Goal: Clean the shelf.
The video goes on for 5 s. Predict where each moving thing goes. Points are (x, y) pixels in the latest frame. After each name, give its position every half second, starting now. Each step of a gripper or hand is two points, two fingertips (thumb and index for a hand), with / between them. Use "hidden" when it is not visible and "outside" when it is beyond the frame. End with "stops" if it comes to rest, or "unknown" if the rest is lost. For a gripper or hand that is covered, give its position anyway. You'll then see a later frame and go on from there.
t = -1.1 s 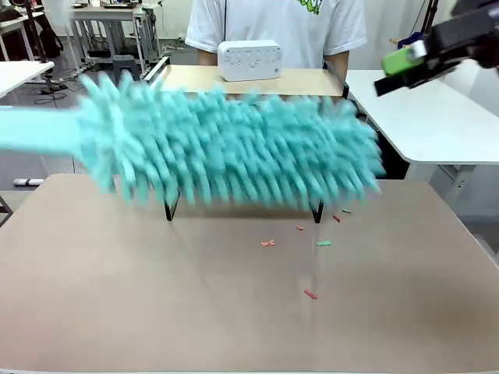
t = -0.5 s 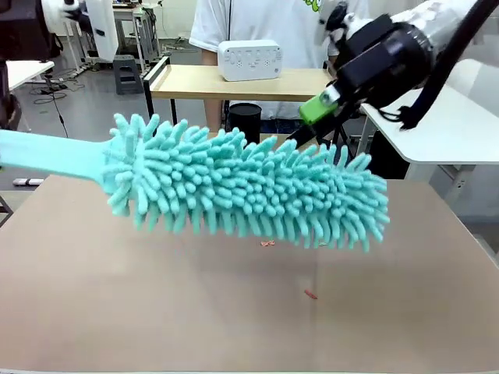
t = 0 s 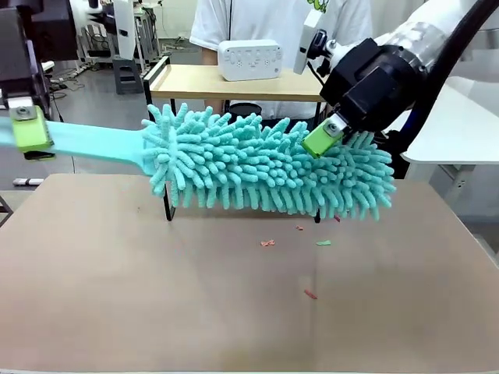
turquoise microfiber duster: (228, 158) (230, 158) (232, 160) (237, 156) (268, 133) (359, 141) (451, 149) (468, 144) (468, 139) (464, 136) (439, 122)
hand on the right: outside outside outside outside outside outside (339, 145)/(343, 153) (395, 121)/(392, 129) (437, 103)/(428, 111) (434, 101)/(423, 109) (411, 96)/(399, 103)
robot's left gripper: (29, 151)/(35, 158) (25, 148)/(31, 155) (14, 136)/(36, 161) (3, 108)/(36, 152) outside outside outside stops
robot's right gripper: (286, 181)/(305, 150) (289, 184)/(302, 163) (291, 183)/(296, 176) (293, 182)/(297, 176) (349, 110)/(355, 102) outside (470, 162)/(470, 155) (481, 155)/(482, 148) (481, 155)/(482, 148) (486, 169)/(490, 134) (448, 153)/(449, 118)

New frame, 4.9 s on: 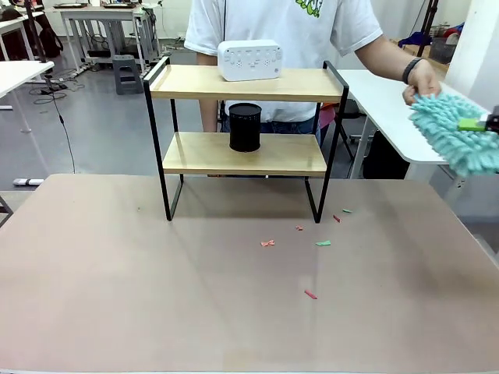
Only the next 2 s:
turquoise microfiber duster: (456, 131) (371, 87) (285, 44) (261, 37) (257, 32)
hand on the left: (219, 164)/(216, 176) (208, 164)/(205, 176) (196, 165)/(193, 176) (191, 161)/(188, 174) (187, 159)/(183, 172)
hand on the right: (426, 96)/(413, 103) (354, 95)/(344, 101) (283, 94)/(274, 100) (263, 100)/(256, 106) (259, 94)/(252, 101)
robot's right gripper: (459, 157)/(462, 119) (385, 171)/(382, 132) (355, 199)/(348, 162) (360, 194)/(354, 156) (360, 194)/(354, 156)

